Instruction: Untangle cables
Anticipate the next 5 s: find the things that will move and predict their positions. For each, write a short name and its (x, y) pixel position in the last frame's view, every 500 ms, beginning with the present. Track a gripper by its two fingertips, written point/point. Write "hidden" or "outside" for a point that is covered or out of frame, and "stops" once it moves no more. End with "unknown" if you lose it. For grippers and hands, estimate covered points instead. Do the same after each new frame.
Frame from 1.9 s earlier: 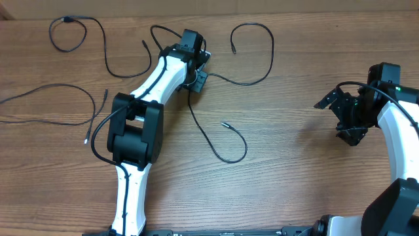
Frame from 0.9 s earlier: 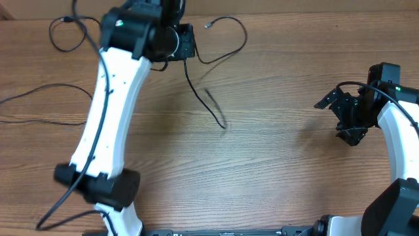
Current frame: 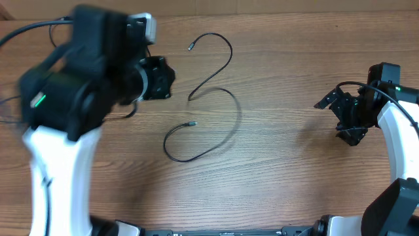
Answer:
black cable with silver plugs: (206, 103) (210, 105) (215, 107) (215, 107) (215, 107) (213, 103) (235, 93) (246, 104) (203, 135) (183, 135) (163, 136)
robot's left gripper: (167, 77)/(174, 76) (214, 94)/(240, 95) (209, 113)/(236, 105) (215, 118)/(234, 99) (223, 120)/(228, 113) (229, 103)/(229, 103) (247, 58)/(247, 58) (237, 69)/(237, 69) (203, 95)/(204, 95) (158, 74)/(158, 74) (116, 82)/(117, 82)

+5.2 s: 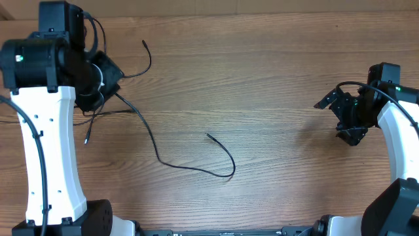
black cable with silver plugs: (155, 136) (166, 126) (176, 115) (178, 88) (172, 48) (167, 82) (166, 102) (167, 108) (162, 136) (155, 146) (126, 150)
robot's left gripper: (118, 91)/(118, 91) (140, 91)/(140, 91) (145, 74)/(145, 74) (151, 12)/(151, 12) outside (133, 75)/(133, 75) (128, 97)/(128, 97) (134, 105)/(134, 105) (128, 143)/(128, 143) (115, 160)/(115, 160) (55, 175)/(55, 175)

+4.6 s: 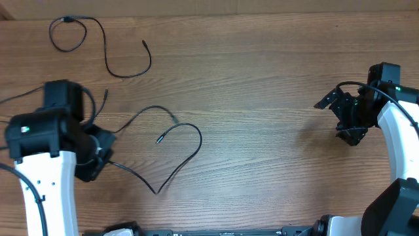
black cable with silver plugs: (153, 146) (120, 151) (90, 154) (76, 156) (71, 157) (69, 159) (68, 162) (67, 166) (65, 171) stops
robot's left gripper: (106, 161)/(106, 160) (46, 177)/(46, 177) (7, 175)/(7, 175) outside (6, 153)/(15, 134) (56, 143)/(72, 122) (66, 145)/(74, 138) (58, 147)/(59, 146) (44, 149)/(58, 135) (92, 79)/(111, 60) (140, 80)/(175, 77)

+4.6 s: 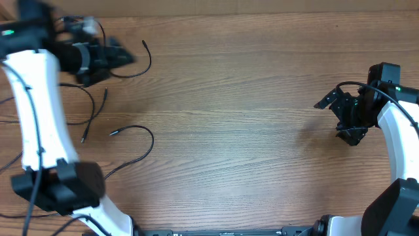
robot's left gripper: (112, 75)/(135, 60) (139, 87)/(175, 85) (106, 116)/(151, 117) (104, 118)/(149, 119) (106, 114)/(151, 114) (109, 110)/(153, 109) (111, 106)/(154, 105) stops
robot's right gripper: (317, 107)/(337, 133) (315, 108)/(335, 134) (301, 123)/(324, 145) (298, 133)/(327, 150) (297, 136)/(326, 154) (301, 115)/(331, 126) (305, 124)/(339, 119) (293, 135)/(325, 125) (295, 134)/(327, 130) (297, 134)/(332, 129) (303, 133)/(339, 129)

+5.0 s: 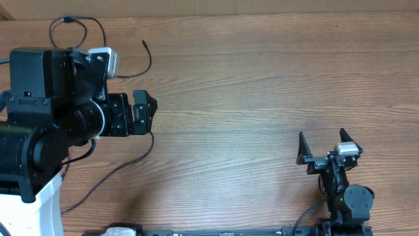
robot's left gripper: (112, 106)/(155, 104) (112, 106)/(155, 104) (112, 106)/(155, 104) (115, 108)/(156, 109) (121, 144)/(159, 152) (127, 134)/(164, 144) (120, 133)/(157, 139) (110, 137)/(146, 137) (107, 139)/(143, 138) stops

